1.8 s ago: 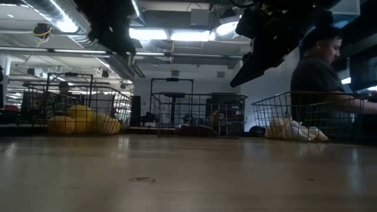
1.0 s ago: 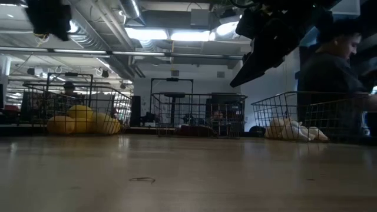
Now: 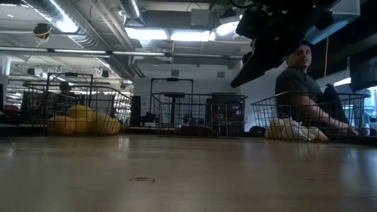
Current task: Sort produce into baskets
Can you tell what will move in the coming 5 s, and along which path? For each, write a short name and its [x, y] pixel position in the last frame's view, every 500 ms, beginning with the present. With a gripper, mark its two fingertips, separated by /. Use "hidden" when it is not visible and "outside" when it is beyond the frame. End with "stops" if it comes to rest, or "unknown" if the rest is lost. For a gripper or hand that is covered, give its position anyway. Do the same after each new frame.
yellow lemon: hidden hidden hidden hidden hidden hidden [88, 51] [107, 55] [100, 73] [100, 88] [101, 103]
robot's left gripper: outside outside outside outside outside outside [91, 54]/[95, 47] [109, 50]/[117, 48] [96, 70]/[104, 71] [100, 90]/[109, 91] [97, 101]/[109, 103]

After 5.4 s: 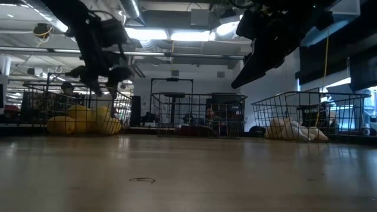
robot's left gripper: [101, 97]/[115, 99] [127, 78]/[136, 77] [134, 67]/[138, 61] [110, 47]/[98, 23] [93, 16]/outside outside outside outside outside outside outside
robot's right gripper: [236, 82]/[233, 87] [236, 83]/[233, 88] [237, 83]/[233, 88] [237, 84]/[233, 88] [239, 85]/[235, 89] [242, 88]/[237, 91] stops

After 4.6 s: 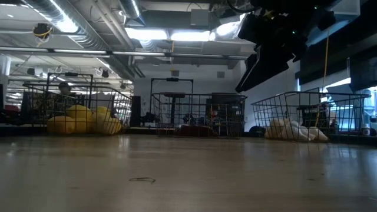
orange: hidden hidden hidden hidden [56, 20] [95, 35] [109, 47] [107, 56] [96, 78] [91, 100] [87, 112]
robot's left gripper: outside outside outside outside [66, 23]/[55, 7] [101, 43]/[102, 38] [111, 39]/[117, 37] [107, 51]/[114, 52] [98, 65]/[106, 67] [91, 95]/[99, 98] [87, 101]/[96, 104]
robot's right gripper: [242, 89]/[237, 91] [243, 90]/[237, 92] [244, 91]/[238, 93] [243, 91]/[238, 93] [238, 85]/[234, 89] [238, 82]/[234, 88] stops

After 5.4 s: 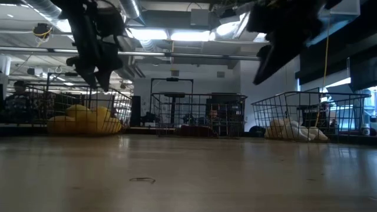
robot's left gripper: [96, 90]/[106, 92] [101, 80]/[111, 81] [107, 76]/[116, 74] [108, 75]/[117, 72] [108, 74]/[117, 72] [110, 73]/[119, 71] [112, 72]/[121, 69] [123, 64]/[132, 59] [125, 61]/[133, 54] [122, 70]/[130, 64] [122, 71]/[130, 65]
robot's right gripper: [261, 78]/[255, 84] outside/[362, 72] outside outside outside outside outside outside outside outside outside/[372, 114]

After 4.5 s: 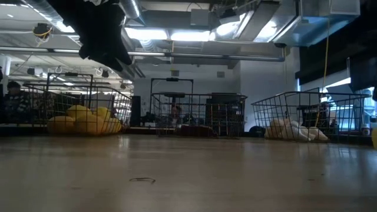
yellow lemon: [375, 138] [375, 138] [374, 139] [361, 122] [333, 89] [301, 73] [269, 56] [252, 47] [247, 44] [241, 41] [227, 36]
robot's left gripper: [122, 70]/[130, 64] [122, 71]/[130, 65] [124, 69]/[131, 64] [129, 66]/[135, 60] [152, 53]/[158, 42] [187, 51]/[198, 35] [223, 50]/[238, 30] [228, 56]/[244, 36] [232, 51]/[247, 28] [232, 50]/[247, 28] [234, 47]/[245, 30]
robot's right gripper: outside outside/[372, 114] outside/[370, 133] outside/[370, 123] [319, 81]/[307, 77] [274, 62]/[272, 58] [258, 50]/[259, 47] [254, 53]/[256, 50] [243, 44]/[245, 42] [239, 37]/[240, 36] [239, 37]/[240, 36]

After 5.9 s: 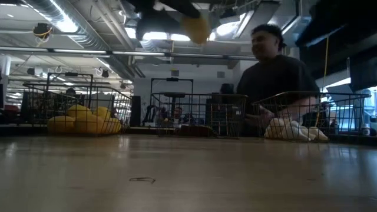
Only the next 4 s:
yellow lemon: [196, 28] [132, 43] [101, 73] [84, 100] [83, 118] stops
robot's left gripper: [192, 33]/[200, 19] [129, 41]/[138, 35] [90, 75]/[100, 77] [77, 92]/[90, 95] [83, 89]/[96, 90] [116, 64]/[124, 55] [126, 50]/[132, 37] [128, 48]/[134, 37] [136, 40]/[141, 27]
robot's right gripper: [312, 36]/[296, 45] [319, 65]/[305, 67] [319, 66]/[305, 68] [319, 67]/[306, 68] [330, 72]/[313, 73] outside/[348, 86] outside outside outside

